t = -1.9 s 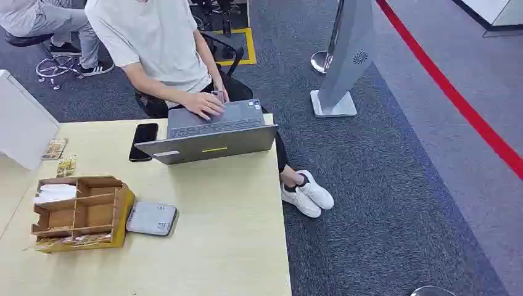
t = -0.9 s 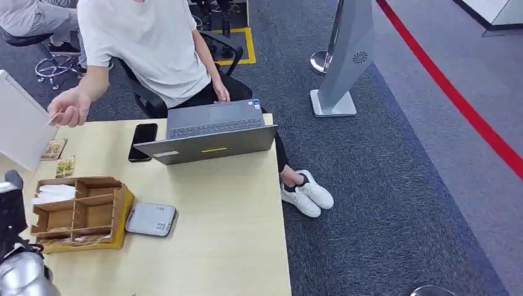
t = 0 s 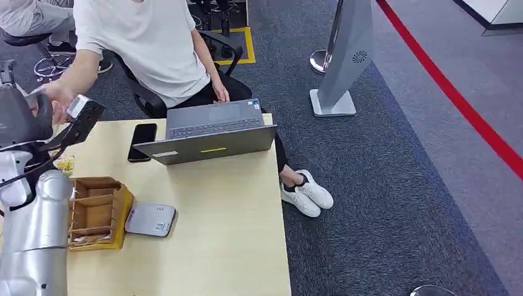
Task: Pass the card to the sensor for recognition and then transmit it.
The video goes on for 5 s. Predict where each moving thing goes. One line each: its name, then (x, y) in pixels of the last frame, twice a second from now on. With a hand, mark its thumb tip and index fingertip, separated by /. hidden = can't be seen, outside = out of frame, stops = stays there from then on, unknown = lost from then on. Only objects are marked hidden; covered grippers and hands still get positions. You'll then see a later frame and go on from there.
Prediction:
gray robot hand: (43, 96)/(10, 63) (52, 79)/(36, 61) (65, 85)/(52, 75) (91, 126)/(82, 122) (112, 157)/(105, 154) (162, 175)/(159, 169) (184, 191)/(183, 183) (175, 213)/(170, 203) (170, 217)/(166, 209) (164, 219)/(161, 211) (158, 209)/(155, 200)
human hand on the left: (32, 95)/(36, 114) (44, 80)/(48, 101) (141, 90)/(146, 100) (214, 101)/(220, 104) stops

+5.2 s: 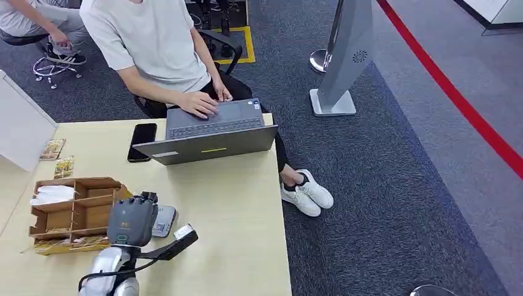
pale purple card: hidden hidden hidden hidden hidden (175, 90) (204, 97) (212, 95) stops
gray robot hand: (156, 204)/(153, 196) (120, 142)/(114, 134) (84, 80)/(75, 72) (94, 78)/(85, 67) (105, 80)/(95, 63) (119, 133)/(106, 85) (116, 192)/(109, 149) (112, 234)/(119, 190) (105, 243)/(117, 200) (102, 250)/(116, 205) (100, 253)/(113, 206)
human hand on the left: (212, 101)/(218, 105) (143, 85)/(151, 98) (74, 70)/(83, 91) (88, 70)/(94, 89) (107, 72)/(110, 87) (176, 87)/(182, 94) (203, 94)/(211, 104) (209, 92)/(221, 103) stops

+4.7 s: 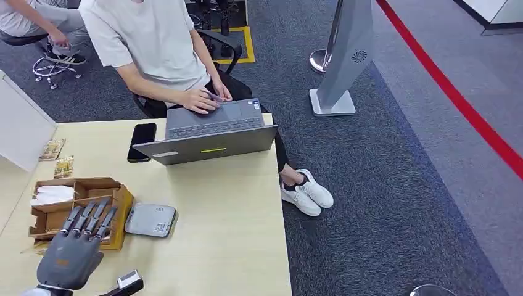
yellow cardboard organizer box: (82, 215) (82, 215) (82, 215) (82, 215) (82, 215) (80, 217) (79, 220) (75, 224) (69, 229) (68, 227) (68, 225)
gray robot hand: (101, 254)/(115, 208) (100, 252)/(112, 205) (99, 251)/(110, 202) (96, 249)/(102, 199) (96, 248)/(101, 200) (98, 244)/(100, 209) (100, 240)/(99, 220) (102, 237)/(99, 226) (102, 235)/(99, 225) (100, 233)/(97, 223) (98, 232)/(95, 222)

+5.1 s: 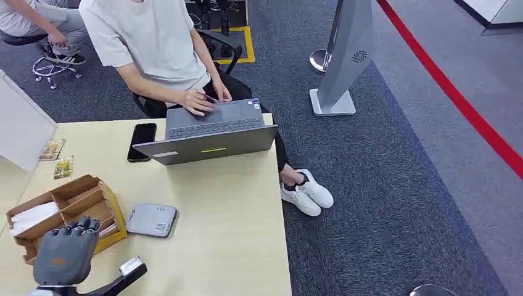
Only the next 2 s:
pale purple card: (208, 98) (133, 109) (66, 101) (62, 88) (83, 101)
gray robot hand: (98, 231)/(95, 222) (68, 193)/(62, 184) (49, 138)/(40, 129) (61, 103)/(50, 93) (78, 105)/(50, 64)
human hand on the left: (204, 94)/(215, 105) (124, 108)/(127, 124) (59, 104)/(56, 126) (42, 84)/(47, 104) (69, 98)/(63, 108)

